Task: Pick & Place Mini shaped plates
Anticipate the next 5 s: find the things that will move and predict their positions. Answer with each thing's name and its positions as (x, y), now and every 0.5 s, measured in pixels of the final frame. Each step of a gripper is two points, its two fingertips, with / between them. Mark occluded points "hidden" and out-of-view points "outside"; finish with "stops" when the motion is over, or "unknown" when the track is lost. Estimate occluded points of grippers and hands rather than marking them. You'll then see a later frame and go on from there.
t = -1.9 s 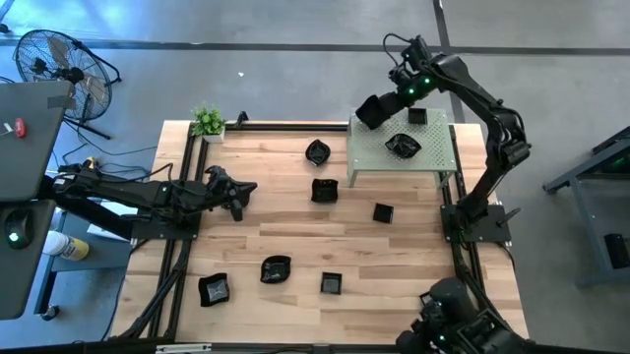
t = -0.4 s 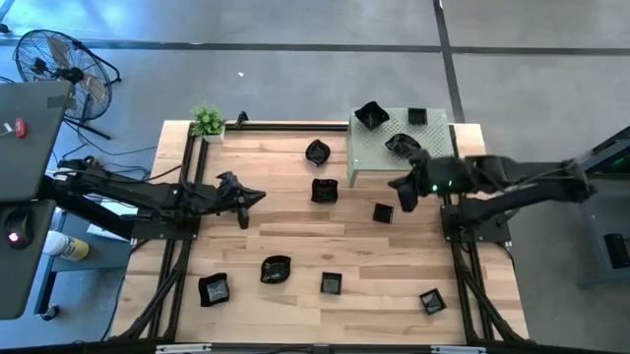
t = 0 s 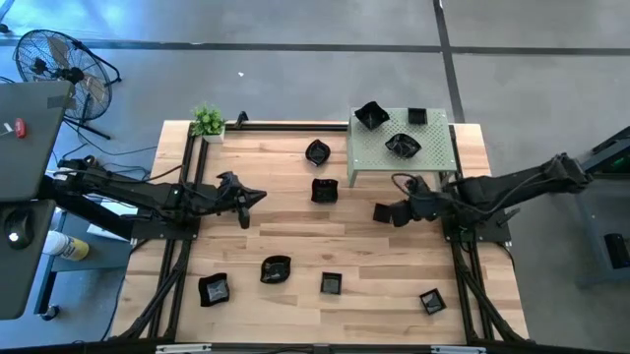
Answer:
small black square dish: (383, 213) (383, 213) (383, 213) (380, 214) (370, 214) (389, 162) (405, 129) (416, 110) stops
robot's right gripper: (389, 211)/(390, 211) (391, 213)/(395, 214) (387, 216)/(391, 217) (384, 216)/(385, 216) (375, 217)/(375, 217) (390, 166)/(390, 166) (416, 118)/(416, 118) (422, 110)/(423, 110) (424, 111)/(424, 111) (423, 111)/(426, 111) (416, 113)/(417, 113)

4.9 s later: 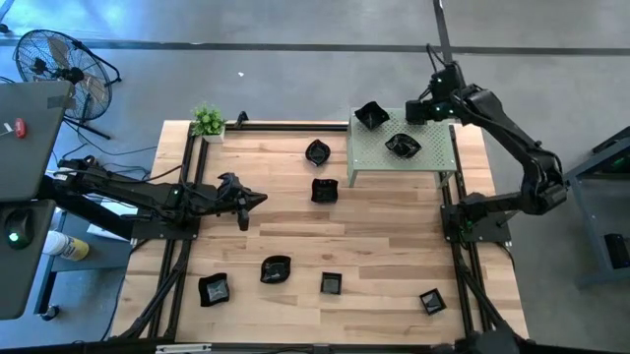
black leaf-shaped dish: (276, 269) (276, 269) (276, 269) (276, 269) (276, 269) (279, 269) (302, 243) (327, 227) (345, 228) stops
robot's left gripper: (267, 196)/(267, 196) (267, 200)/(267, 200) (268, 223)/(269, 223) (272, 243)/(275, 248) (269, 255)/(272, 260) (273, 258)/(273, 259) (297, 232)/(297, 232) (331, 214)/(331, 214) (341, 215)/(341, 216) (341, 211)/(341, 213) (327, 197)/(327, 197)
robot's right gripper: (420, 112)/(421, 112) (385, 137)/(385, 137) (391, 146)/(391, 146) (391, 150)/(391, 150) (389, 153)/(390, 153) (389, 154)/(389, 154) stops

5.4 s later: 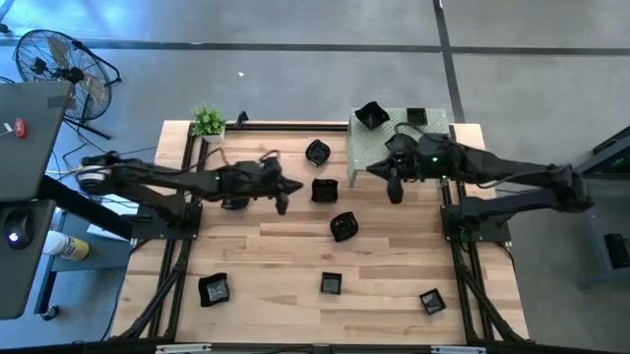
black leaf-shaped dish: (344, 226) (344, 226) (344, 226) (344, 224) (345, 221) (345, 218) (367, 188) (395, 151) (404, 139) stops
robot's left gripper: (303, 184)/(303, 184) (286, 181)/(286, 181) stops
robot's right gripper: (366, 170)/(366, 170) (357, 214)/(358, 211) (358, 223)/(363, 223) (354, 228)/(359, 228) (356, 228)/(357, 228) (355, 218)/(355, 217) (382, 152)/(382, 152) (405, 124)/(405, 124) (406, 127)/(406, 127) (401, 127)/(400, 125) (387, 137)/(387, 137)

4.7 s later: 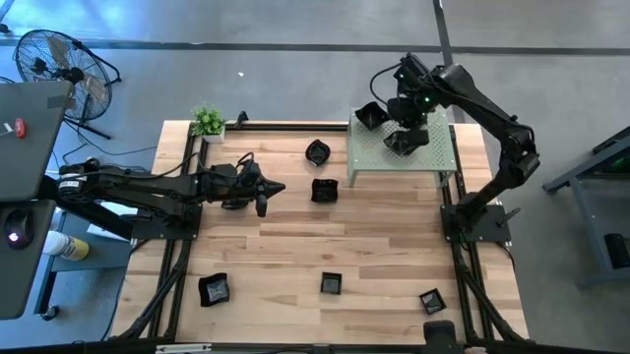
black wavy-edged dish: (325, 191) (325, 191) (325, 191) (325, 191) (325, 191) (323, 191) (319, 196) (326, 168) (363, 116) (371, 110) (370, 115)
robot's left gripper: (285, 186)/(285, 186) (282, 180)/(282, 180) (279, 175)/(280, 175) (284, 176)/(285, 177) stops
robot's right gripper: (399, 127)/(399, 125) (372, 151)/(372, 151) (362, 184)/(362, 183) (344, 196)/(344, 196) (333, 204)/(339, 203) (331, 198)/(335, 198) (333, 199)/(333, 199) (339, 176)/(339, 176) (385, 108)/(385, 108) (386, 108)/(387, 108) (387, 109)/(392, 107)

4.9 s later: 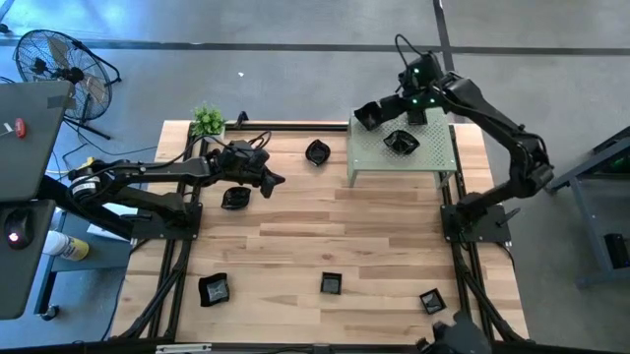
small black square dish: (432, 302) (432, 302) (432, 302) (432, 302) (431, 303) (427, 304) (424, 306) (402, 283) (380, 242) (384, 229) (383, 230)
robot's right gripper: (387, 106)/(391, 105) (387, 184)/(387, 183) (412, 272)/(412, 271) (427, 289)/(425, 283) (424, 295)/(422, 290) (424, 299)/(422, 295) (421, 301)/(421, 300) (399, 288)/(399, 287) (385, 233)/(385, 233) (390, 227)/(395, 224) (384, 243)/(384, 236)

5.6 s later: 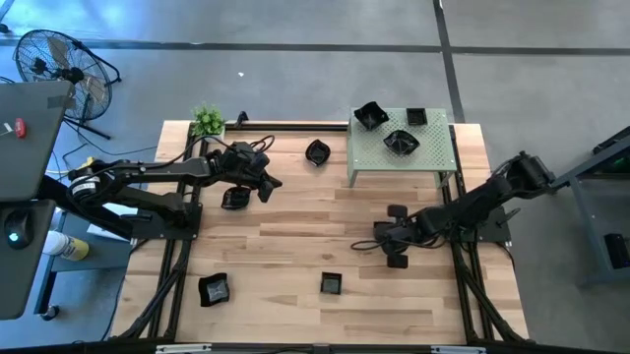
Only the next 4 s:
small black square dish: (383, 231) (381, 232) (380, 233) (378, 234) (369, 234) (359, 234) (396, 160) (418, 114) (417, 110)
robot's right gripper: (383, 240)/(383, 239) (367, 235)/(367, 235) (380, 236)/(381, 232) (376, 230)/(376, 224) (376, 231)/(376, 231) (365, 227)/(365, 227) (400, 136)/(401, 136) (422, 106)/(423, 106) (424, 109)/(424, 109)

